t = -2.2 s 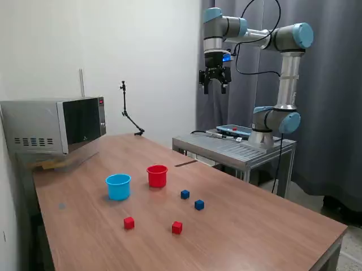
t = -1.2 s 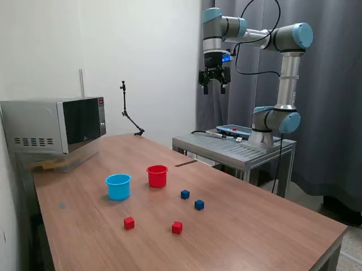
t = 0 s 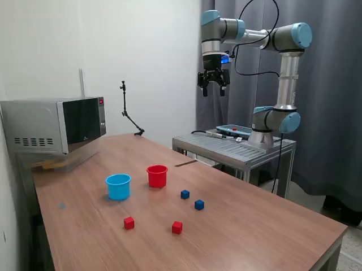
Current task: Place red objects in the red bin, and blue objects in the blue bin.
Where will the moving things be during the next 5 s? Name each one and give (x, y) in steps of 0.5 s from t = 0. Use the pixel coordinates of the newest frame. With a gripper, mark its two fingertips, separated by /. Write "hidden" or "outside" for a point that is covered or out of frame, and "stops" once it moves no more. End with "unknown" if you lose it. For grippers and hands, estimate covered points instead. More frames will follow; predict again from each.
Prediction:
gripper: (206, 96)/(222, 96) (206, 96)/(222, 96) (205, 95)/(221, 95) (205, 96)/(221, 95) (204, 95)/(220, 95) (197, 104)/(213, 104) (185, 132)/(201, 133) (190, 156)/(205, 159) (189, 168)/(204, 173) (184, 177)/(198, 183) (182, 183)/(194, 190)

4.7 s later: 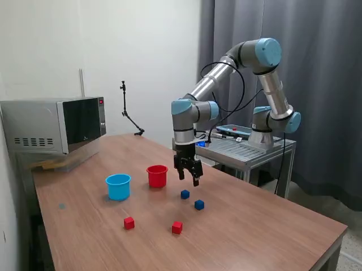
blue cube: (185, 194) (185, 194) (185, 194) (185, 194) (185, 194) (185, 194) (185, 194) (185, 194) (184, 194) (170, 175) (153, 160)
gripper: (183, 180)/(196, 185) (182, 186)/(194, 193) (181, 190)/(195, 196) (181, 190)/(195, 195) (179, 190)/(194, 196) (177, 191)/(191, 197) (176, 191)/(191, 197) (176, 188)/(191, 194) (184, 193)/(184, 193) (178, 185)/(178, 185) (150, 153)/(150, 153)

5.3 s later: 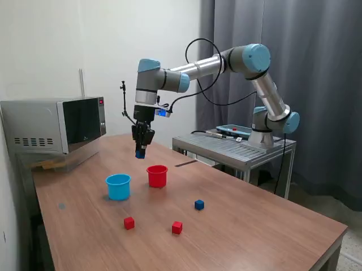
blue cube: (140, 154) (133, 160) (126, 165) (124, 169) (124, 172) (122, 172) (123, 179) hidden hidden hidden hidden
gripper: (140, 154)/(140, 154) (125, 159)/(125, 159) (121, 164)/(121, 164) (125, 170)/(125, 170) (125, 171)/(125, 171) (122, 171)/(122, 171) (122, 174)/(122, 174) (118, 167)/(126, 174) (140, 168)/(152, 174) (184, 173)/(198, 181) (204, 185)/(220, 193)

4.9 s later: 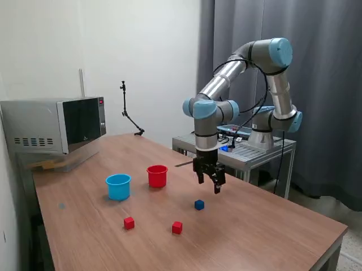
blue cube: (199, 205) (199, 205) (199, 205) (199, 205) (199, 205) (199, 205) (199, 205) (199, 205) (199, 205) (199, 205) (192, 197)
gripper: (202, 183)/(217, 192) (206, 189)/(226, 194) (195, 190)/(215, 195) (193, 193)/(211, 200) (194, 193)/(210, 201) (195, 193)/(212, 201) (196, 197)/(213, 205) (195, 198)/(212, 207) (195, 199)/(211, 207) (194, 199)/(211, 207) (202, 206)/(202, 206)

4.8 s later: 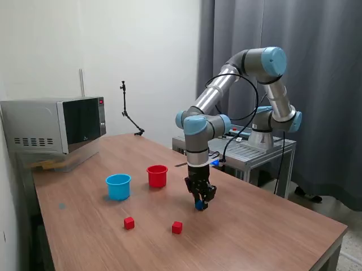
blue cube: (200, 205) (181, 185) (162, 164) (148, 163) (136, 167) (123, 171) (120, 174) hidden hidden hidden hidden
gripper: (202, 206)/(202, 206) (197, 202)/(197, 202) (167, 165)/(167, 165) (144, 170)/(144, 170) (131, 169)/(131, 169) (122, 173)/(122, 173) (121, 176)/(121, 176) (121, 177)/(121, 177) (115, 168)/(123, 177) (129, 169)/(141, 178) (145, 178)/(159, 188)

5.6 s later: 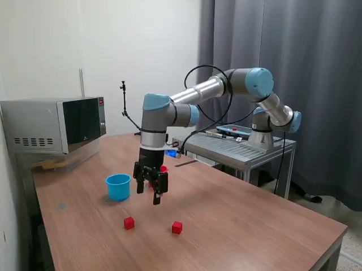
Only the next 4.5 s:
gripper: (141, 194)/(157, 204) (133, 201)/(148, 212) (128, 204)/(141, 215) (128, 207)/(141, 219) (131, 213)/(143, 225) (127, 212)/(139, 224) (125, 213)/(137, 225) (125, 214)/(137, 226) stops

